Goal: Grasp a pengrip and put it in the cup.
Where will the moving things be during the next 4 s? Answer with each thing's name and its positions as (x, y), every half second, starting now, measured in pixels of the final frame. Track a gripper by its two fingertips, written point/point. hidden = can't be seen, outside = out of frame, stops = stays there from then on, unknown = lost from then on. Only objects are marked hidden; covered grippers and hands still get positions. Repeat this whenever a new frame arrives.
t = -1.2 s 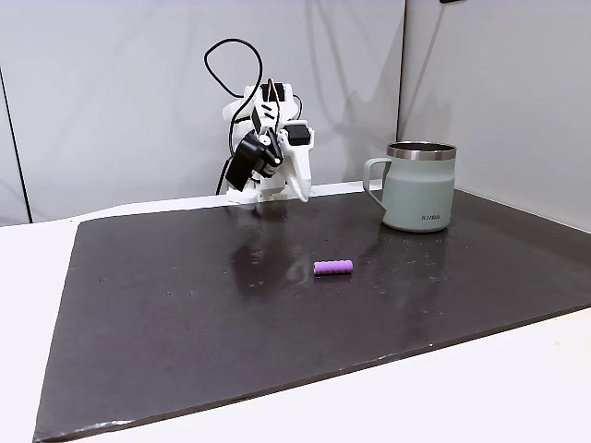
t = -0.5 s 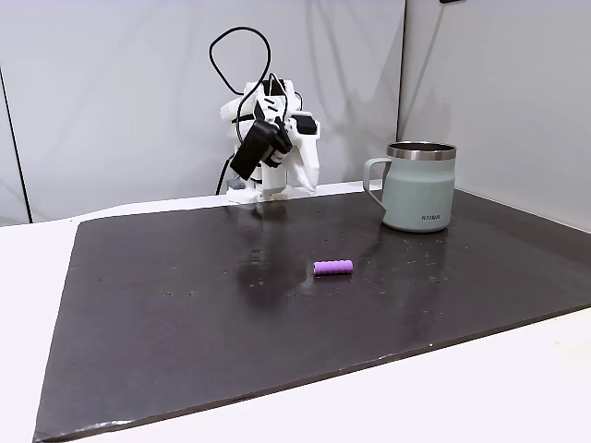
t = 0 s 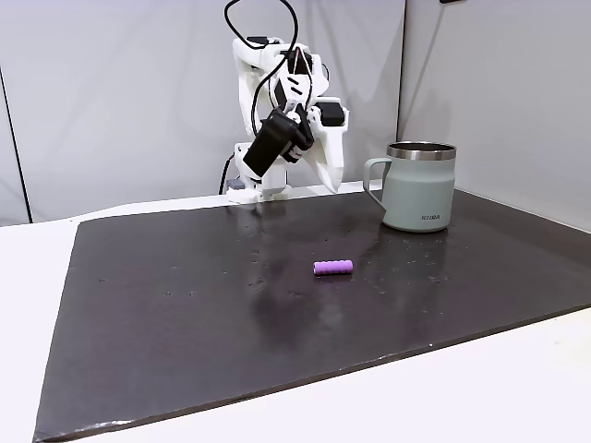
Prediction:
purple pen grip: (332, 268) (332, 268) (332, 268) (332, 268) (332, 268) (326, 263) (337, 209) (374, 126) (392, 113)
white robot gripper: (336, 192)/(332, 192) (349, 213)/(343, 213) (362, 234)/(353, 235) (356, 252)/(347, 250) (339, 266)/(331, 261) (322, 267)/(318, 260) (331, 212)/(329, 207) (370, 128)/(366, 125) (388, 114)/(383, 112)

